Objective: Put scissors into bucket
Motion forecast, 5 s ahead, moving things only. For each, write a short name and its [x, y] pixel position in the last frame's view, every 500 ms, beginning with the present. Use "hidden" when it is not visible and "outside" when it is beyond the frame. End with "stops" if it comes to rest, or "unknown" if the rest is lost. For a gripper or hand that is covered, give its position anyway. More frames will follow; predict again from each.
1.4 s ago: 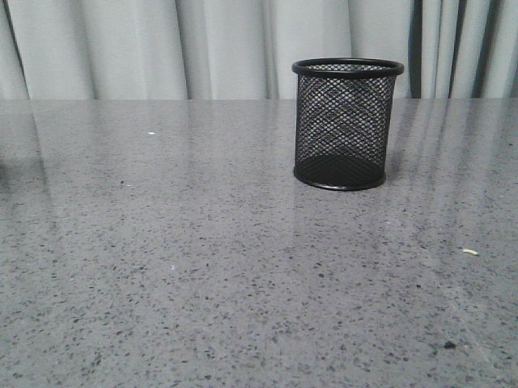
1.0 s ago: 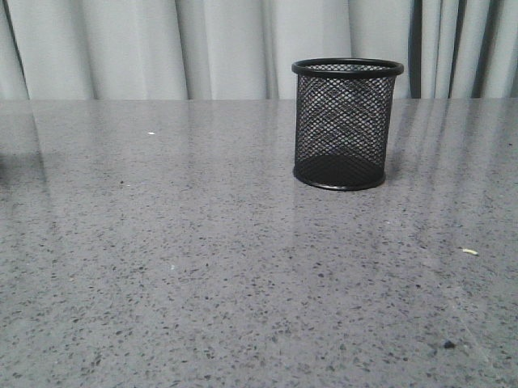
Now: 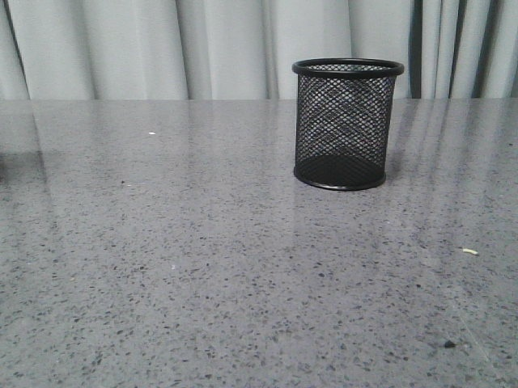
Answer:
grey and orange scissors: hidden [4, 135] [6, 74] hidden hidden hidden hidden hidden hidden [372, 34] [370, 45]

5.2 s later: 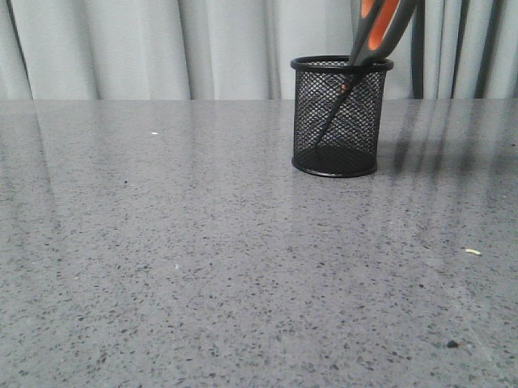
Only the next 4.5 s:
grey and orange scissors: [368, 50] [374, 53] [376, 53] [376, 53] [379, 53] [380, 53] [379, 53] stops

